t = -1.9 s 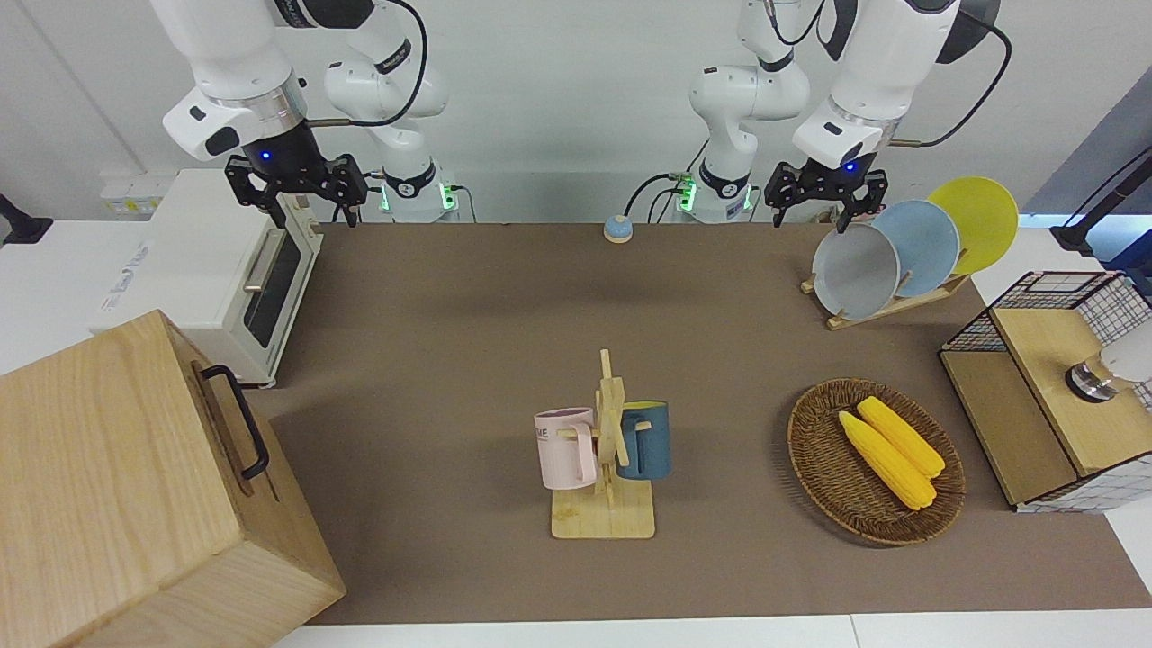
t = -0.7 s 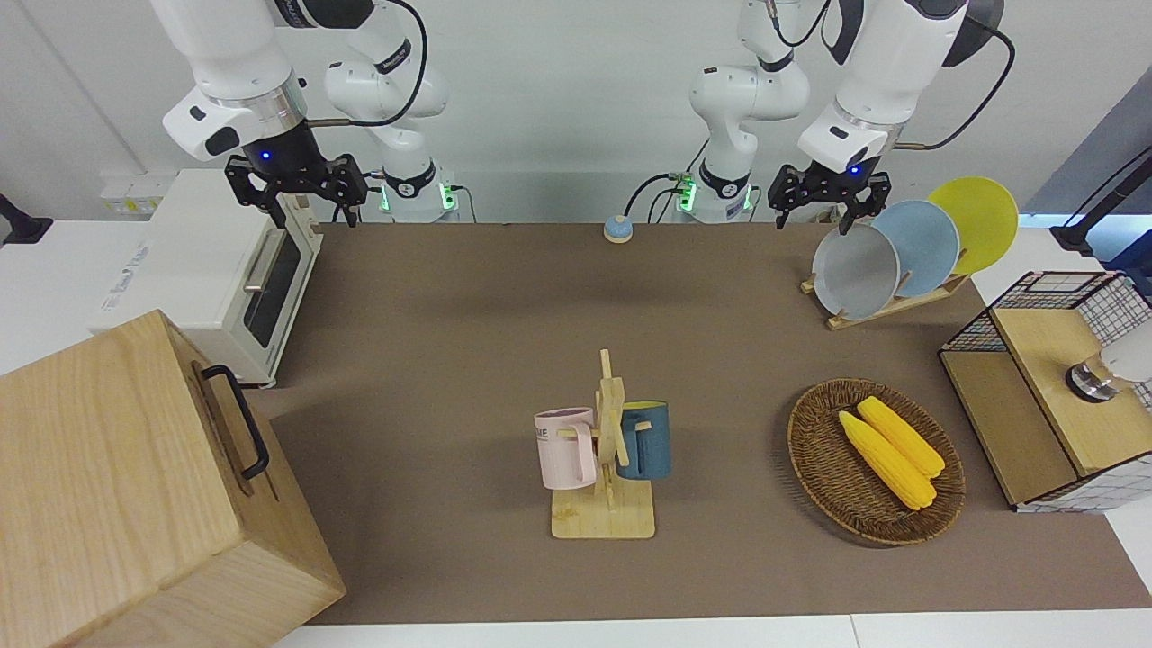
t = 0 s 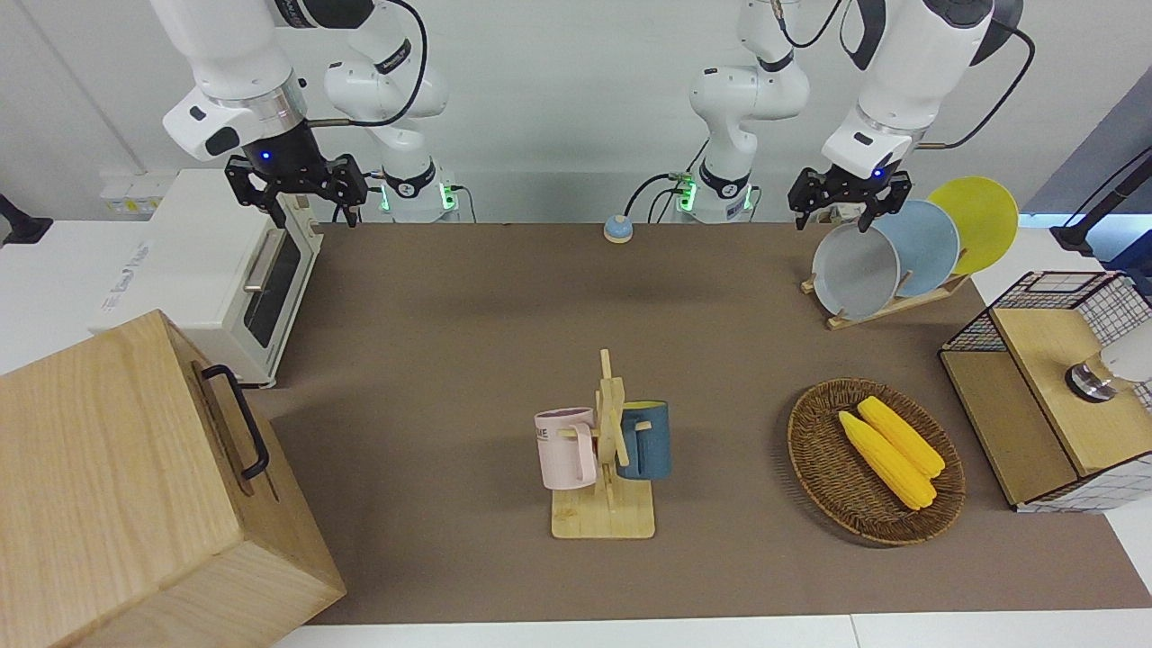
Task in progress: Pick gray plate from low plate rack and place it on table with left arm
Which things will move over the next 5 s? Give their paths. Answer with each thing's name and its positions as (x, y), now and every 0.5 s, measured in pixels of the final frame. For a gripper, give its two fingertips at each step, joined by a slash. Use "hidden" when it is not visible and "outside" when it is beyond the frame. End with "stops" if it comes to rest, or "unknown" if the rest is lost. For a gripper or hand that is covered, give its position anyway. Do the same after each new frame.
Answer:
gray plate: (855, 272) (855, 272) (855, 272) (855, 272) (855, 272) (855, 272) (855, 272) (855, 271) (850, 262) (839, 242) (827, 222)
robot's left gripper: (829, 224)/(885, 225) (880, 216)/(934, 218) (877, 220)/(929, 222) (867, 240)/(917, 242) (863, 254)/(910, 254) (857, 257)/(903, 257) (869, 261)/(884, 261) (875, 260)/(879, 260) (874, 253)/(879, 253) (864, 224)/(869, 224) (833, 200)/(838, 200)

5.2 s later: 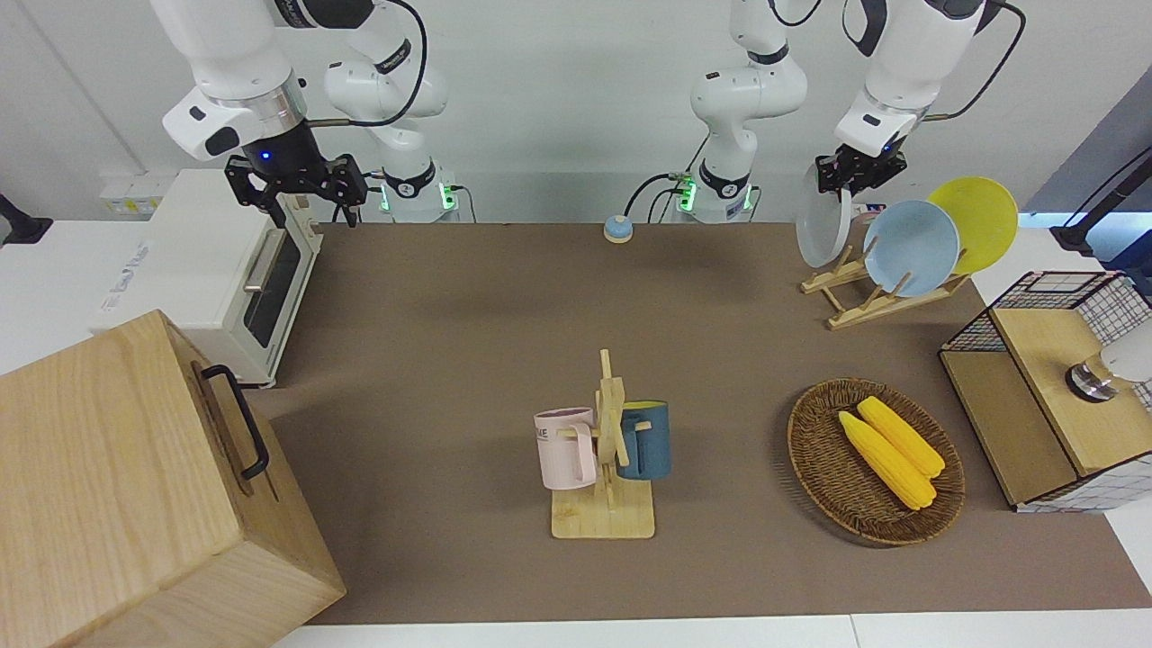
gray plate: (823, 214) (779, 209) (766, 223) (755, 237) (746, 250) (740, 255) (730, 260) (727, 262) (726, 266) (722, 272) (727, 278)
robot's left gripper: (818, 199)/(822, 199) (784, 201)/(788, 202) (772, 220)/(776, 221) (782, 237)/(784, 238) (772, 248)/(774, 250) (767, 253)/(769, 255) (753, 258)/(755, 260) (752, 259)/(755, 261) (750, 265)/(752, 267) (743, 265)/(752, 272) (742, 257)/(770, 278)

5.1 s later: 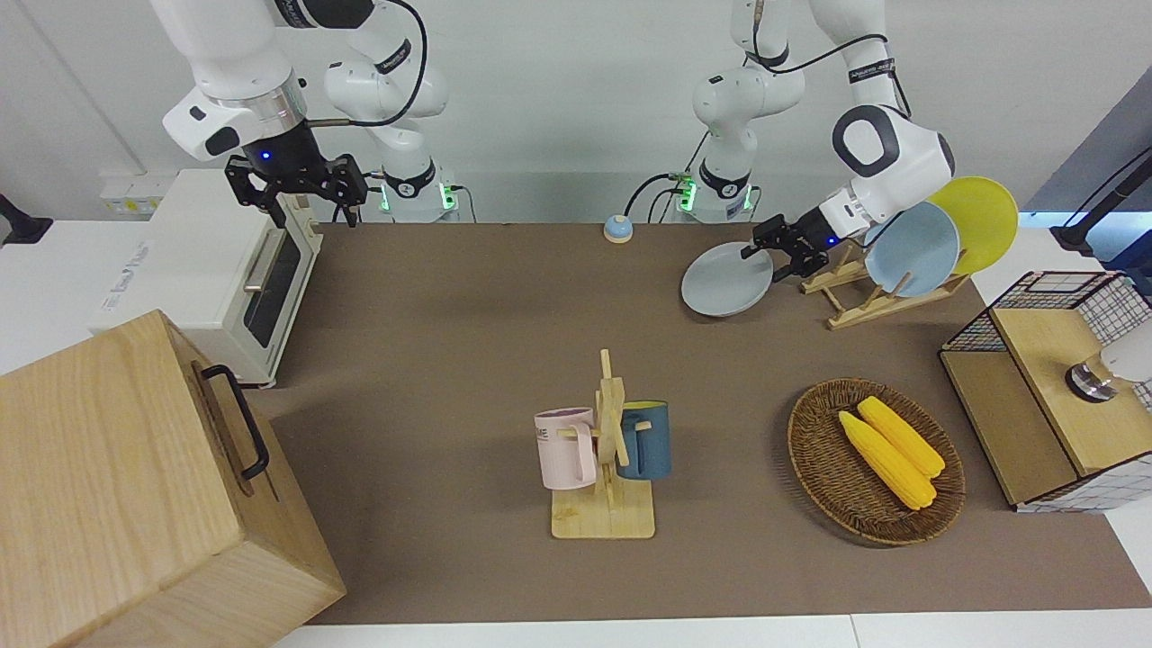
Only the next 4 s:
robot's left gripper: (744, 257)/(773, 278) (757, 258)/(789, 280) (755, 256)/(798, 269) (781, 228)/(831, 235) (798, 210)/(853, 215) (802, 208)/(857, 212) (802, 207)/(857, 212) (809, 209)/(864, 214) (817, 214)/(873, 217)

